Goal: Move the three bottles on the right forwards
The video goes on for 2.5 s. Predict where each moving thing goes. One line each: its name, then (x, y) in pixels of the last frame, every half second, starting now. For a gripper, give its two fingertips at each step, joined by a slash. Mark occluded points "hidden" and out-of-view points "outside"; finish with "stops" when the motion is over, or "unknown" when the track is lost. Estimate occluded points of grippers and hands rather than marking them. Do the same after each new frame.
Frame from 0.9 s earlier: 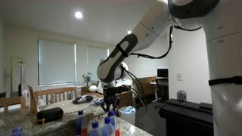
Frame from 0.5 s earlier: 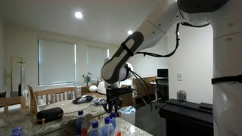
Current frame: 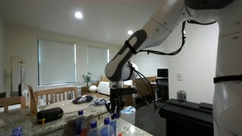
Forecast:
gripper: (118, 118)/(113, 119) (118, 117)/(114, 119) (121, 119)/(114, 122) (123, 117)/(112, 122) (124, 101)/(112, 105) (127, 91)/(116, 94)

